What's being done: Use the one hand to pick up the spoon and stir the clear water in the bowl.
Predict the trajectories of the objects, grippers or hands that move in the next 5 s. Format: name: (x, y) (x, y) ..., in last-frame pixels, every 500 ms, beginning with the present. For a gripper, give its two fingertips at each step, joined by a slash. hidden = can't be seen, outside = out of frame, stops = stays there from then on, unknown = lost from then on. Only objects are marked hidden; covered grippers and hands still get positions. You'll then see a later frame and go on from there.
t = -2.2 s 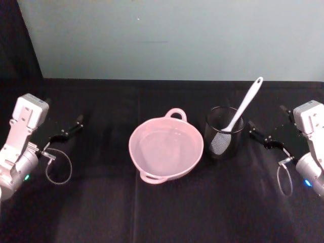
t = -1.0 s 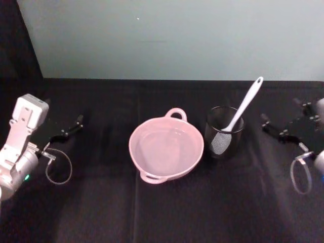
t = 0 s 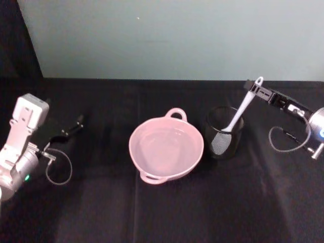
white spatula spoon: (237, 117) (237, 117) (237, 117) (237, 117) (238, 115) (243, 92) (232, 61) (200, 79) (176, 110) (168, 123) (163, 115)
robot's right gripper: (245, 85)/(263, 90) (241, 83)/(259, 87) (243, 83)/(257, 86) (248, 84)/(254, 86) (251, 85)/(253, 85) (256, 61)/(259, 60) (236, 18)/(239, 16) (176, 48)/(178, 45) (171, 83)/(173, 80) (164, 97)/(166, 94) (151, 92)/(154, 89)

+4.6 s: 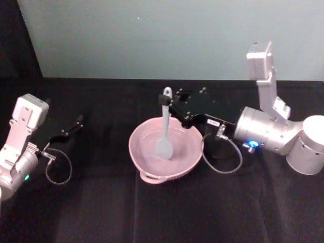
white spatula spoon: (166, 125) (162, 112) (177, 109) (167, 125) (167, 123) (172, 116) (173, 119) (160, 121) (159, 112) (175, 112) (165, 121)
robot's right gripper: (160, 99)/(163, 95) (152, 88)/(155, 84) (172, 81)/(175, 78) (163, 100)/(165, 97) (146, 95)/(149, 92) (162, 80)/(165, 77) (168, 93)/(171, 90) (150, 101)/(153, 98) (153, 83)/(157, 80) (174, 82)/(177, 79) (159, 99)/(162, 96)

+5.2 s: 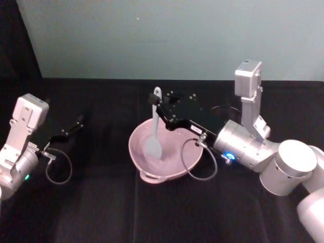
white spatula spoon: (155, 125) (167, 109) (181, 112) (164, 131) (156, 119) (174, 110) (171, 124) (156, 117) (172, 108) (170, 127) (167, 120)
robot's right gripper: (150, 97)/(153, 94) (159, 81)/(162, 78) (176, 87)/(180, 84) (154, 108)/(157, 105) (150, 91)/(153, 88) (174, 81)/(178, 78) (167, 101)/(170, 98) (149, 88)/(152, 85) (172, 76)/(176, 73) (170, 101)/(174, 98) (150, 96)/(153, 93)

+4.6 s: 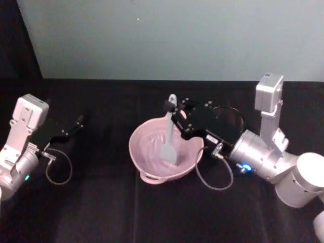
white spatula spoon: (170, 131) (166, 117) (165, 112) (167, 123) (160, 119) (185, 89) (215, 76) (235, 82) (239, 92) (235, 103) (234, 110)
robot's right gripper: (165, 105)/(168, 101) (150, 93)/(153, 90) (167, 83)/(170, 80) (167, 96)/(170, 92) (150, 94)/(154, 91) (189, 49)/(193, 48) (246, 25)/(250, 25) (263, 42)/(266, 42) (252, 58)/(255, 59) (248, 68)/(251, 69) (246, 76)/(249, 76)

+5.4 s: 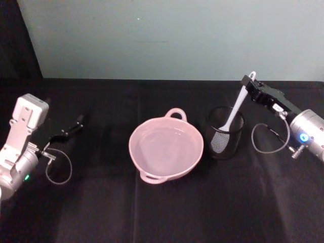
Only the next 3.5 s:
robot's right gripper: (244, 80)/(247, 80) (243, 81)/(246, 81) (239, 80)/(249, 81) (234, 80)/(253, 81) (237, 83)/(261, 80) (251, 93)/(280, 82) (293, 96)/outside (298, 98)/outside

